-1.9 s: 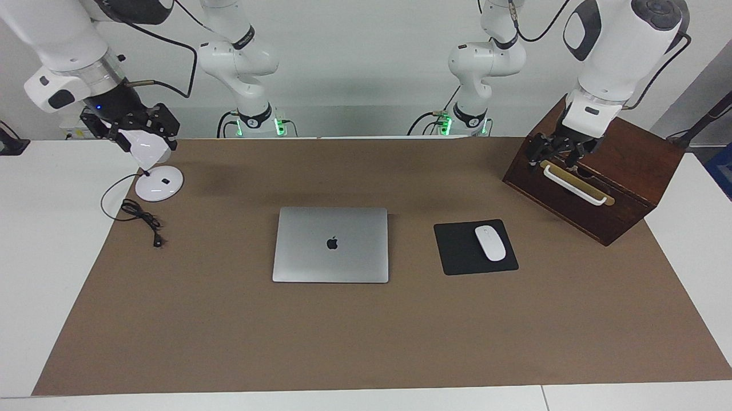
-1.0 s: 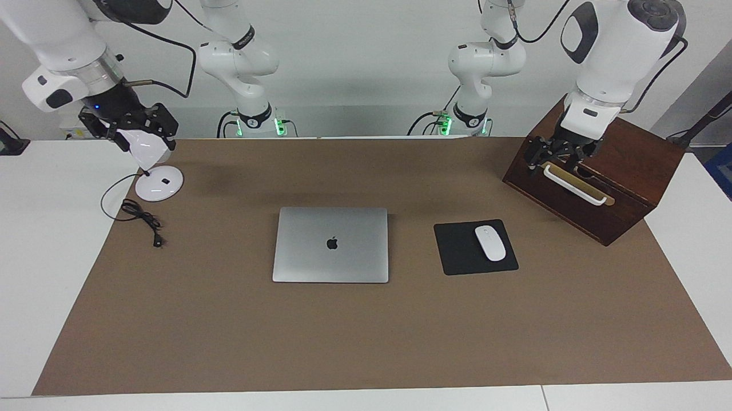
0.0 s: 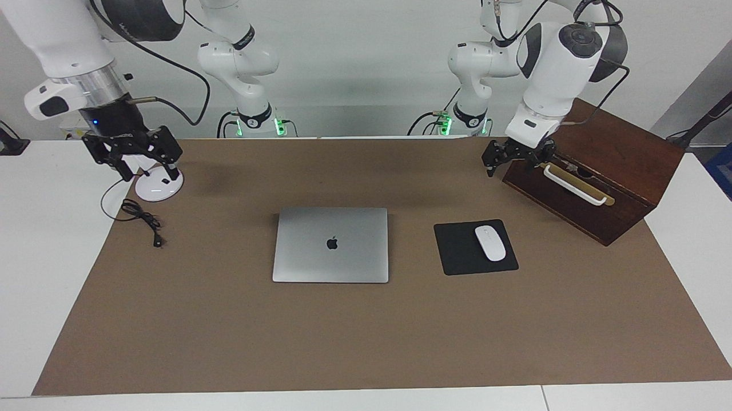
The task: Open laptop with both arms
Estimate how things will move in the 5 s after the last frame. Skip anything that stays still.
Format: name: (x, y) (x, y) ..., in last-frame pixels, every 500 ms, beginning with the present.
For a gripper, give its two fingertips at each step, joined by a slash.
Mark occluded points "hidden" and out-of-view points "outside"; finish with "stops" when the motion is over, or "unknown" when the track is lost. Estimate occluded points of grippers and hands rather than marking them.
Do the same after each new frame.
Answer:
robot's left gripper: (492, 174)/(526, 172) (466, 174)/(497, 173) (464, 179)/(464, 179) (438, 181)/(438, 181) (432, 202)/(432, 202) (424, 216)/(424, 215) (404, 215)/(404, 215) (390, 212)/(390, 212) (381, 216)/(381, 215) stops
robot's right gripper: (131, 178)/(174, 177) (179, 215)/(212, 215) (238, 237)/(257, 237) (256, 222)/(267, 218) (281, 213)/(290, 208) (284, 210)/(291, 205) (301, 199)/(306, 195) (317, 192)/(325, 192) (317, 193)/(326, 195) (319, 195)/(329, 198) (323, 195)/(333, 200)

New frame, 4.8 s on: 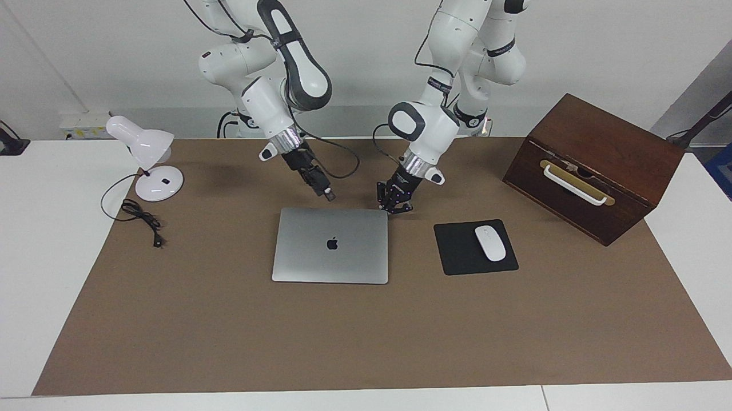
robot's right gripper: (322, 195)/(332, 199) (323, 196)/(334, 201) (323, 197)/(333, 203) (323, 197)/(333, 203) (322, 197)/(333, 203) (322, 199)/(333, 205) (323, 202)/(334, 209) (319, 208)/(329, 215) (319, 210)/(329, 216) (320, 213)/(329, 219) (326, 218)/(336, 222)

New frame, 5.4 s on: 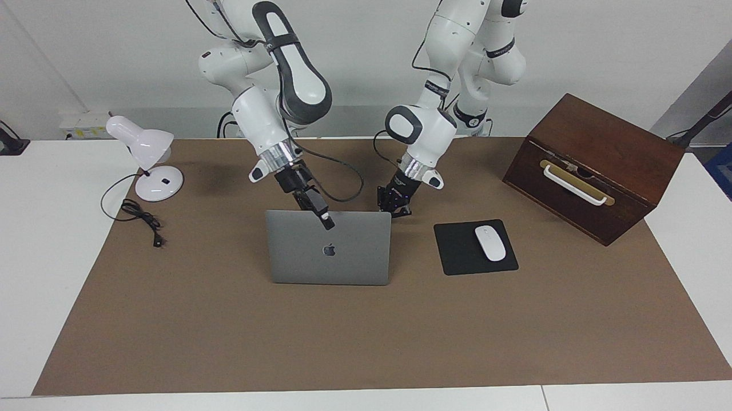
robot's left gripper: (380, 224)/(380, 224) (380, 224)/(380, 224) (380, 224)/(380, 224) (380, 224)/(380, 224) (380, 224)/(380, 224) (380, 224)/(380, 224) (380, 225)/(379, 225) (378, 231)/(377, 231) (382, 237)/(382, 236) (396, 245)/(395, 245) (430, 257)/(430, 256)
robot's right gripper: (321, 226)/(331, 228) (310, 235)/(321, 234) (301, 241)/(310, 240) (291, 248)/(298, 248) (286, 258)/(292, 258) (286, 265)/(293, 265) (292, 255)/(297, 255) (303, 223)/(303, 220) (267, 202)/(270, 199) (209, 175)/(223, 172) (166, 151)/(197, 150)

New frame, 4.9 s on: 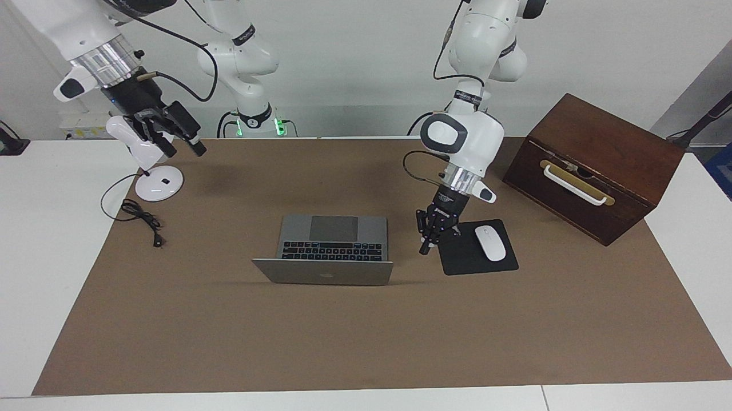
robot's left gripper: (424, 254)/(424, 254) (458, 265)/(458, 264) (478, 247)/(478, 246) (499, 222)/(502, 218) (505, 190)/(525, 182) (509, 178)/(535, 169) (518, 157)/(545, 148) (526, 156)/(555, 147) (522, 175)/(551, 165) (524, 172)/(553, 162) (521, 168)/(551, 159)
robot's right gripper: (174, 155)/(202, 154) (143, 139)/(180, 139) (145, 124)/(184, 125) (144, 126)/(184, 127) (144, 128)/(184, 128) (144, 130)/(184, 131) (143, 130)/(183, 132) (141, 131)/(182, 131) (136, 131)/(177, 132) stops

